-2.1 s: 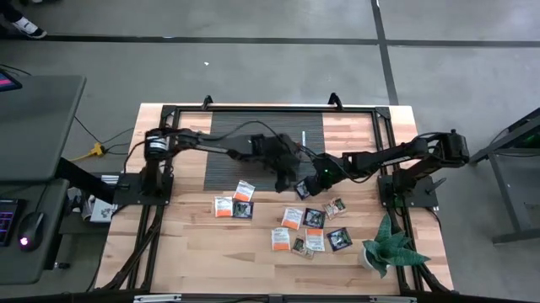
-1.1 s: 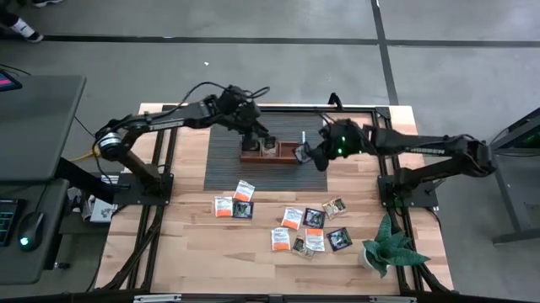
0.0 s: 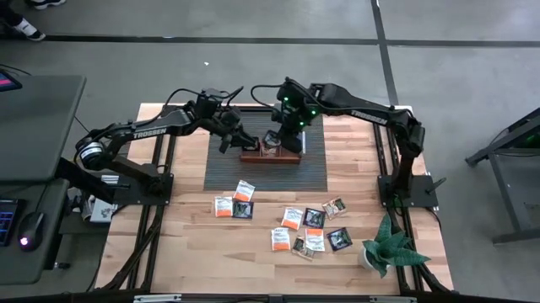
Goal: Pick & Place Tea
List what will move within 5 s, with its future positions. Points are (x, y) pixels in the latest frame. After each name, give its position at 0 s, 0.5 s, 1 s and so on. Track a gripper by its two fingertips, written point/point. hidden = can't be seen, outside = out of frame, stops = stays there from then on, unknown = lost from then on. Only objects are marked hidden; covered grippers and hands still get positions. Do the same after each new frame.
dark blue tea bag: (271, 140) (269, 139) (266, 137) (263, 135) (262, 135) (261, 133) (255, 132) (249, 132) (251, 135) stops
robot's left gripper: (255, 143)/(255, 145) (259, 133)/(258, 138) (261, 126)/(260, 133) (263, 131)/(262, 137) (263, 132)/(263, 132) (263, 131)/(263, 131) (254, 128)/(254, 128) (248, 130)/(248, 130) (251, 133)/(251, 133) stops
robot's right gripper: (277, 139)/(277, 139) (275, 138)/(275, 138) (269, 136)/(269, 136) (266, 134)/(266, 134) (266, 134)/(266, 134) (267, 131)/(268, 128) (277, 128)/(281, 119) (280, 129)/(284, 120) (283, 125)/(288, 116) stops

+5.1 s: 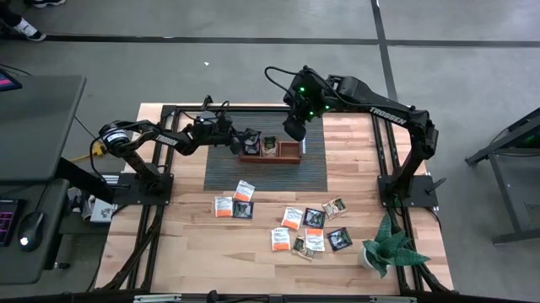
robot's left gripper: (251, 135)/(252, 136) (251, 135)/(253, 138) (251, 139)/(252, 142) (244, 172)/(245, 176) (237, 199)/(240, 202) (229, 205)/(233, 208) (229, 207)/(232, 211) (219, 206)/(224, 209) (224, 207)/(228, 210) (228, 204)/(233, 207) (230, 206)/(235, 207)
robot's right gripper: (284, 124)/(288, 115) (283, 125)/(288, 116) (276, 153)/(279, 144) (263, 181)/(263, 172) (259, 194)/(258, 184) (252, 195)/(252, 192) (247, 209)/(247, 209) (247, 209)/(247, 209) (249, 210)/(249, 210) stops

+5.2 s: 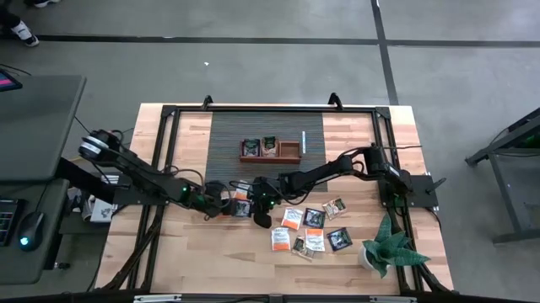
dark blue tea bag: (241, 208) (243, 209) (245, 210) (246, 202) (246, 182) (247, 161) (248, 149) stops
robot's left gripper: (232, 210)/(237, 211) (234, 211)/(237, 211) (235, 212)/(235, 212) (242, 208)/(242, 208) (241, 182)/(241, 182) (236, 157)/(236, 157) (243, 146)/(243, 146) (246, 144)/(246, 144) (245, 145)/(245, 145) (244, 143)/(245, 147) (246, 157)/(246, 157)
robot's right gripper: (252, 211)/(252, 211) (252, 212)/(252, 212) (252, 212)/(252, 212) (257, 197)/(257, 197) (280, 181)/(280, 181) (291, 181)/(291, 181) (293, 180)/(293, 180) (293, 178)/(293, 178) (293, 178)/(293, 178) (293, 178)/(293, 178) (283, 177)/(283, 177)

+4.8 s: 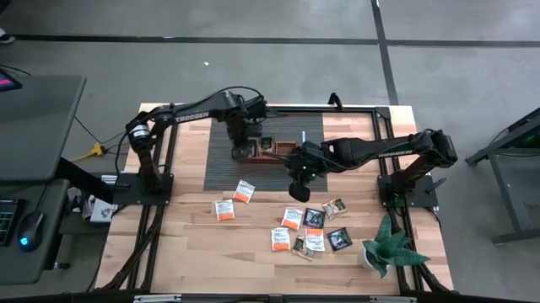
white and orange tea bag: (224, 210) (224, 210) (224, 210) (225, 211) (225, 211) (225, 211) (226, 212) (227, 213) (229, 208) (241, 184) (249, 167)
robot's left gripper: (245, 148)/(245, 149) (232, 176)/(232, 176) (218, 194)/(218, 194) (218, 198)/(218, 198) (218, 201)/(218, 201) (220, 204)/(220, 204) (222, 206)/(223, 211) (221, 212)/(222, 212) (224, 210)/(224, 210) (237, 184)/(237, 184) (245, 164)/(245, 164)
robot's right gripper: (289, 176)/(289, 176) (267, 188)/(267, 188) (242, 208)/(242, 208) (233, 213)/(233, 213) (232, 215)/(232, 215) (237, 217)/(237, 217) (236, 216)/(236, 216) (236, 218)/(236, 218) (237, 214)/(237, 214) (254, 185)/(254, 184) (257, 173)/(260, 163)

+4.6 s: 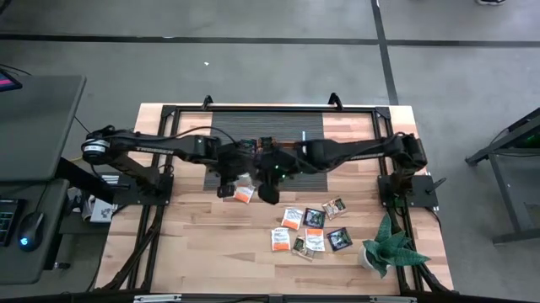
white and orange tea bag: (243, 179) (251, 164) (251, 162) (260, 157) (259, 155) (258, 153) (258, 154) (260, 154) (267, 147) (276, 143) (284, 145)
robot's left gripper: (239, 179)/(239, 179) (245, 163)/(245, 163) (245, 163)/(245, 163) (252, 157)/(252, 157) (254, 153)/(254, 153) (250, 152)/(250, 152) (250, 154)/(250, 154) (251, 154)/(250, 158) (236, 137)/(238, 149) (233, 159)/(235, 168) (244, 156)/(246, 165)
robot's right gripper: (256, 179)/(257, 177) (257, 171)/(260, 159) (267, 156)/(271, 144) (275, 156)/(279, 144) (263, 160)/(266, 148) (261, 157)/(263, 150) (262, 154)/(262, 154) (263, 151)/(263, 151) (277, 142)/(277, 142) (282, 140)/(282, 140) (291, 140)/(291, 140)

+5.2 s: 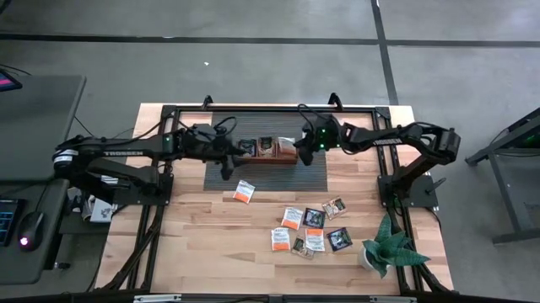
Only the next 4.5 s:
robot's left gripper: (247, 153)/(249, 161) (251, 158)/(256, 163) (247, 156)/(253, 161) (242, 158)/(247, 163) (231, 172)/(236, 177) (230, 178)/(234, 184) stops
robot's right gripper: (293, 144)/(293, 144) (292, 145)/(292, 145) (292, 145)/(292, 145) (291, 147)/(293, 143) (278, 159)/(281, 152) (261, 178)/(263, 170) (252, 193)/(253, 185) (252, 193)/(255, 185) (250, 192)/(254, 185) (253, 188)/(253, 187)

